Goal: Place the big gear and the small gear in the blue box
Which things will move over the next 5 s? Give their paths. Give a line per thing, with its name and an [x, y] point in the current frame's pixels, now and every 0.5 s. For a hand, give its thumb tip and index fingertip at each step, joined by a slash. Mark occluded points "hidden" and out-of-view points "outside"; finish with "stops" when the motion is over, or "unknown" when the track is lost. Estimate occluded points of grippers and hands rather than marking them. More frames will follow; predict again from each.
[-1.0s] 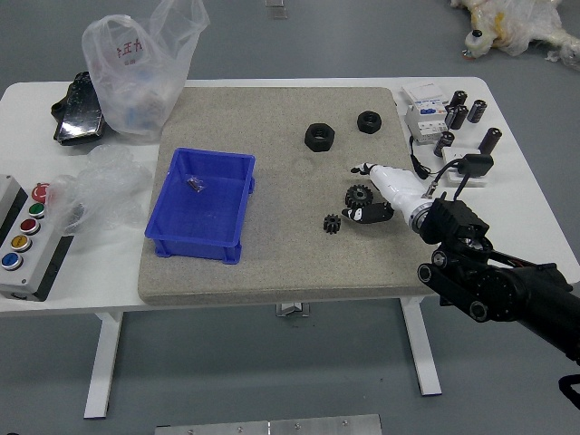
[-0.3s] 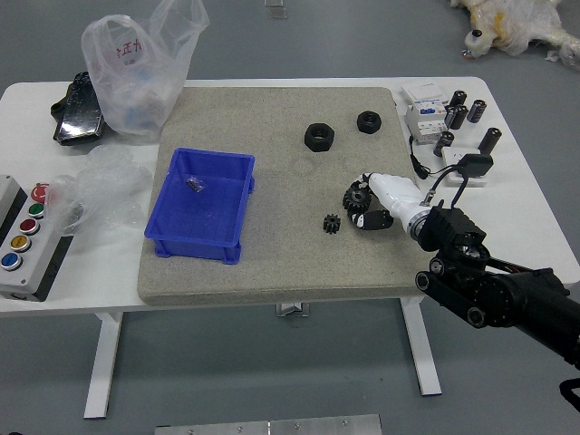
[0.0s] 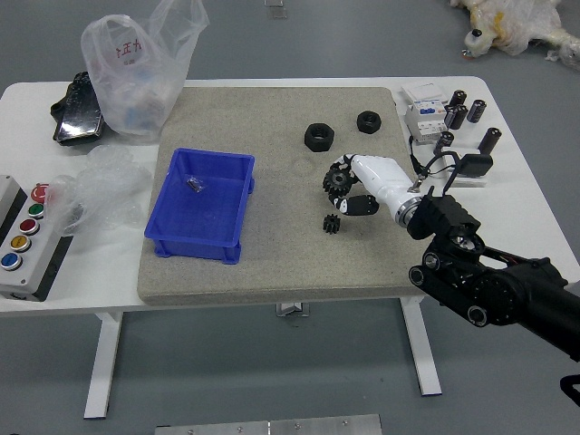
big black gear: [337, 182] [216, 209] [208, 211] [206, 208] [218, 216] stops
small black gear: [332, 224] hidden hidden hidden hidden [332, 224] [332, 224] [332, 224] [331, 224] [326, 224] [315, 223]
white and black robot hand: [331, 198]/[333, 167] [215, 231]/[208, 192] [206, 232]/[198, 191] [203, 228]/[197, 188] [196, 237]/[193, 179] [250, 208]/[259, 152] [301, 219]/[313, 175] [319, 240]/[329, 206] [327, 238]/[329, 214] [324, 225]/[320, 206] [295, 201]/[295, 177]

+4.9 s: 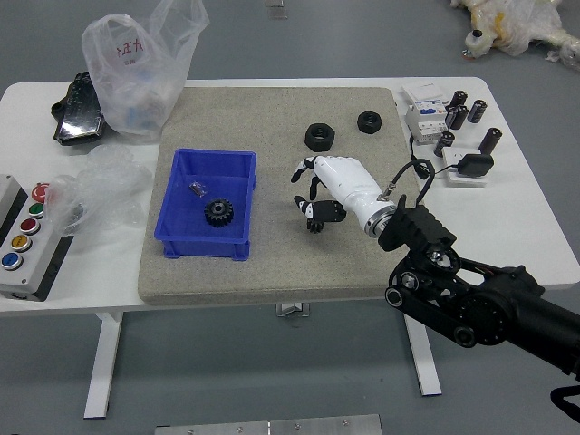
small black gear: [315, 223] [315, 223] [315, 223] [315, 223] [316, 222] [302, 208] [244, 189] [220, 214] [230, 238] stops
white and black robot hand: [295, 198]/[293, 180] [295, 212]/[302, 164] [301, 232]/[311, 181] [307, 240]/[314, 205] [313, 233]/[314, 211] [303, 217]/[300, 197] [246, 199]/[241, 177] [207, 209]/[206, 169] [218, 198]/[230, 144] [296, 157]/[308, 124] [383, 134]/[380, 115]

